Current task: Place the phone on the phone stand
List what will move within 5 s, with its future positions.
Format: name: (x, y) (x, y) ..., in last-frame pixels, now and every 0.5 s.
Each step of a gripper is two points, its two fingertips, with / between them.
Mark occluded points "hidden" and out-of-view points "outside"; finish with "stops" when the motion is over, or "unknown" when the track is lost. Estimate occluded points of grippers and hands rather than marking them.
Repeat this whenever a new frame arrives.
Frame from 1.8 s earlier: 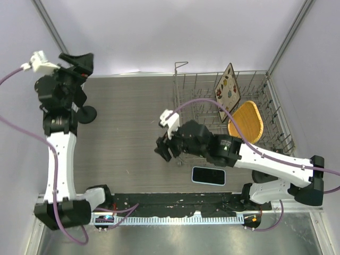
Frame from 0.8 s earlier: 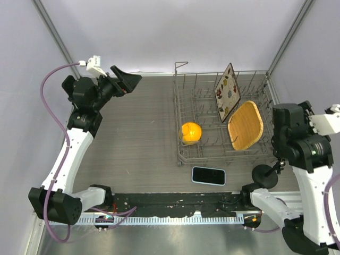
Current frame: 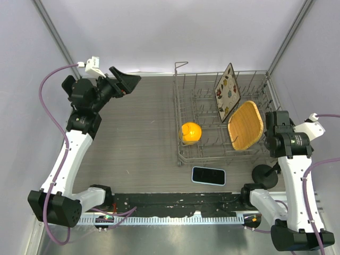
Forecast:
black round-base phone stand: (269, 173) (269, 173) (274, 171) (283, 168) hidden hidden (159, 137) (155, 150) (143, 160) stops
robot's left gripper: (128, 80)/(139, 76) (129, 81)/(141, 77) (127, 81)/(137, 76) (127, 82)/(137, 77) (129, 83)/(139, 78) (126, 84)/(137, 79) (100, 80)/(111, 73) (105, 101)/(115, 95) (109, 127)/(119, 120) (117, 139)/(125, 131) (117, 140)/(125, 131)
robot's right gripper: (276, 138)/(289, 156) (274, 148)/(284, 161) (281, 154)/(284, 158) (297, 139)/(301, 144) (330, 115)/(337, 121) (254, 72)/(261, 71) (172, 107)/(171, 102) (147, 138)/(146, 133) (139, 142)/(140, 137) (144, 149)/(145, 144) (141, 158)/(147, 147)

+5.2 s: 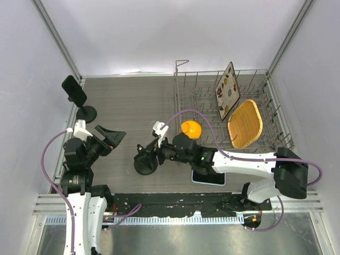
black round-base phone stand: (145, 160) (145, 160) (145, 160) (145, 161) (147, 165) (147, 165) (142, 154) (138, 147) stops
robot's left gripper: (115, 140)/(124, 132) (110, 140)/(121, 132) (112, 140)/(122, 132) (113, 140)/(124, 133) (118, 142)/(126, 134) (120, 140)/(127, 133) (113, 136)/(122, 129) (112, 136)/(122, 128) (121, 143)/(129, 135) (126, 148)/(131, 140) (125, 149)/(131, 140)
robot's right gripper: (138, 159)/(147, 146) (137, 146)/(152, 140) (141, 150)/(154, 148) (147, 148)/(154, 149) (145, 146)/(150, 148) (143, 141)/(149, 143) (133, 127)/(139, 128) (134, 120)/(139, 122) (139, 127)/(143, 130) (146, 139)/(149, 140) (144, 143)/(158, 142)

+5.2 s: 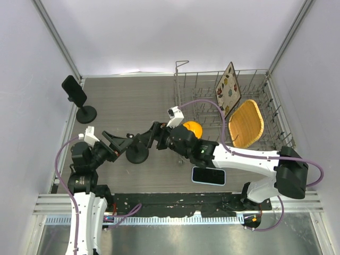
robot's left gripper: (125, 148)/(131, 139) (130, 146)/(133, 138) (132, 143)/(133, 138) (130, 144)/(132, 139) (125, 143)/(125, 143) (132, 148)/(134, 140) (133, 143)/(134, 139) (128, 146)/(131, 142) (131, 143)/(132, 140) (121, 145)/(128, 134) (109, 142)/(121, 132)
robot's right gripper: (140, 136)/(153, 135) (135, 132)/(147, 132) (137, 133)/(142, 134) (136, 134)/(141, 136) (135, 137)/(140, 139) (136, 136)/(141, 138) (137, 134)/(142, 137) (135, 137)/(140, 139) (139, 134)/(142, 135) (147, 146)/(156, 136) (182, 189)/(184, 169)

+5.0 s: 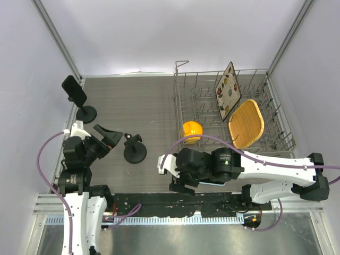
robot's left gripper: (110, 144)/(121, 133) (106, 137)/(119, 127) (108, 137)/(120, 128) (108, 137)/(121, 128) (109, 137)/(121, 128) (109, 138)/(121, 129) (109, 138)/(122, 129) (110, 138)/(122, 129) (115, 141)/(125, 133) stops
robot's right gripper: (180, 190)/(182, 170) (200, 188)/(200, 169) (206, 177)/(205, 176) (206, 169)/(206, 169) (207, 165)/(207, 165) (204, 169)/(204, 169) (202, 173)/(202, 173) (205, 184)/(203, 167) (207, 191)/(200, 175) (203, 190)/(197, 174) (202, 190)/(195, 174)

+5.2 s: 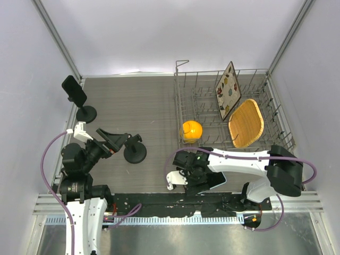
robot's left gripper: (117, 141)/(127, 134) (117, 141)/(127, 134) (117, 141)/(127, 134) (117, 141)/(127, 134) (117, 141)/(127, 134) (117, 141)/(127, 134) (120, 134)/(128, 129) (126, 135)/(134, 133) (126, 151)/(135, 149) (129, 157)/(137, 155) (129, 155)/(136, 154)
robot's right gripper: (201, 190)/(194, 174) (201, 191)/(194, 175) (202, 192)/(195, 176) (202, 191)/(196, 176) (202, 191)/(196, 176) (199, 185)/(194, 169) (187, 184)/(184, 168) (168, 180)/(170, 163) (152, 170)/(157, 153) (137, 166)/(142, 149) (129, 163)/(133, 145)

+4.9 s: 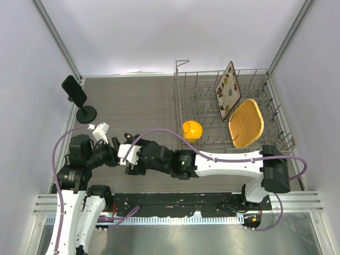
phone in light blue case: hidden hidden (144, 148) (152, 137) (149, 116) (138, 117) (140, 112) (141, 110) (141, 112) (140, 114) (148, 113)
robot's left gripper: (129, 155)/(136, 154) (133, 153)/(134, 153) (137, 146)/(138, 146) (142, 136)/(143, 135) (138, 116)/(137, 116) (126, 119)/(126, 119) (130, 114)/(129, 114) (130, 113)/(130, 113) (130, 115)/(129, 115) (130, 116)/(129, 116) (134, 122)/(132, 121)
robot's right gripper: (131, 163)/(135, 145) (127, 163)/(131, 145) (148, 165)/(157, 147) (169, 159)/(183, 148) (178, 143)/(182, 135) (150, 139)/(155, 133) (149, 121)/(151, 118) (147, 118)/(150, 115) (151, 125)/(154, 123) (144, 119)/(146, 117) (148, 117)/(149, 117)

